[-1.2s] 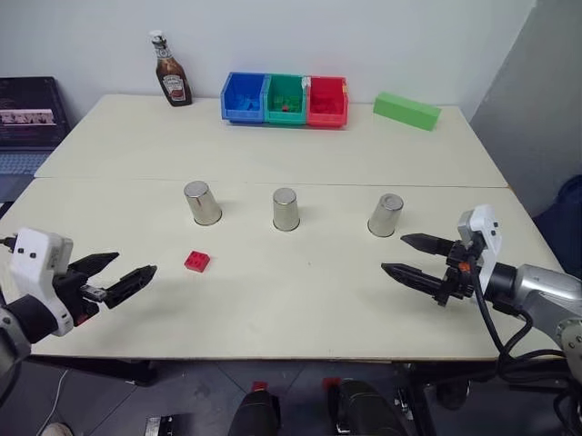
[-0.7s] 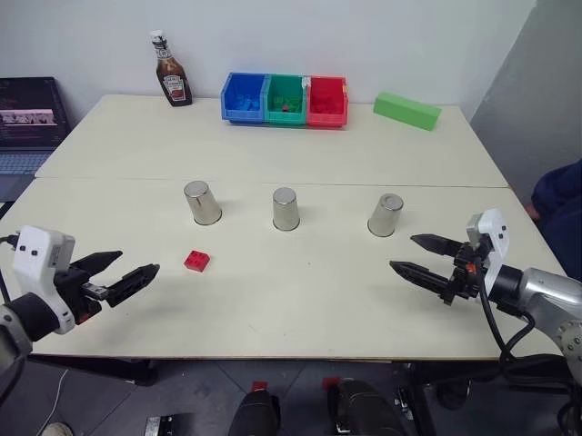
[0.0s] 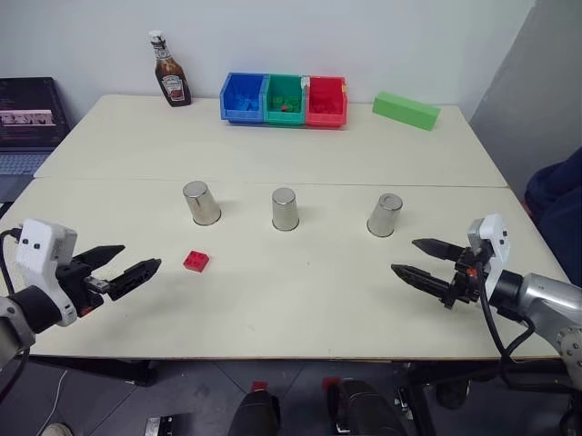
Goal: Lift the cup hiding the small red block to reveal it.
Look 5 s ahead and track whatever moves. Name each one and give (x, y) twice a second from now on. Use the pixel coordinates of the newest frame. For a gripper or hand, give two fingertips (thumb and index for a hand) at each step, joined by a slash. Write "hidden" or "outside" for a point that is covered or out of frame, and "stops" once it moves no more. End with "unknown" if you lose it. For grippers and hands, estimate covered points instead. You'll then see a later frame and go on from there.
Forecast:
steel cup: (202, 203) (202, 203) (196, 223) (191, 234) hidden hidden (294, 214) (294, 214) (294, 214) (296, 214) (283, 207)
steel cup: (286, 209) (286, 209) (286, 209) (286, 209) (237, 211) (198, 207) (190, 202) stops
left gripper: (125, 246)/(162, 260) (127, 247)/(163, 261) (126, 245)/(160, 258) (122, 242)/(157, 254) (119, 238)/(155, 249) (120, 235)/(155, 248) (139, 228)/(173, 245) (228, 208)/(254, 233) (282, 199)/(304, 223) (292, 199)/(312, 218) (276, 194)/(297, 211)
right gripper: (411, 242)/(391, 266) (411, 240)/(391, 265) (410, 239)/(389, 263) (409, 238)/(387, 262) (407, 237)/(385, 261) (406, 236)/(384, 260) (401, 230)/(380, 256) (388, 223)/(368, 256) (398, 236)/(374, 267) (410, 236)/(382, 265) (409, 238)/(382, 267)
hand on the left: outside (423, 188)/(402, 183) (221, 219)/(185, 210) (209, 243)/(176, 244) outside outside (376, 208)/(334, 192) (540, 183)/(522, 182) outside outside outside
hand on the right: outside outside (290, 170)/(296, 192) (263, 203)/(271, 223) (214, 201)/(223, 221) (193, 168)/(205, 192) (211, 124)/(226, 153) outside outside outside outside

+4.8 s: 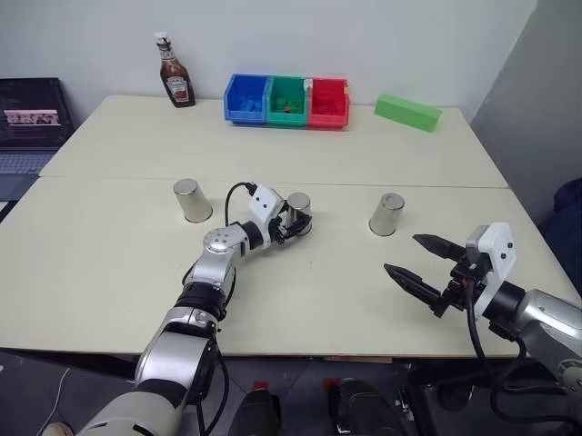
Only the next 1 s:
steel cup: (298, 213) (259, 197) (251, 232)
left gripper: (293, 201)/(312, 217) (252, 184)/(275, 201) (244, 220)/(266, 233)
right gripper: (412, 236)/(384, 264) (406, 241)/(378, 270) (393, 233)/(366, 262)

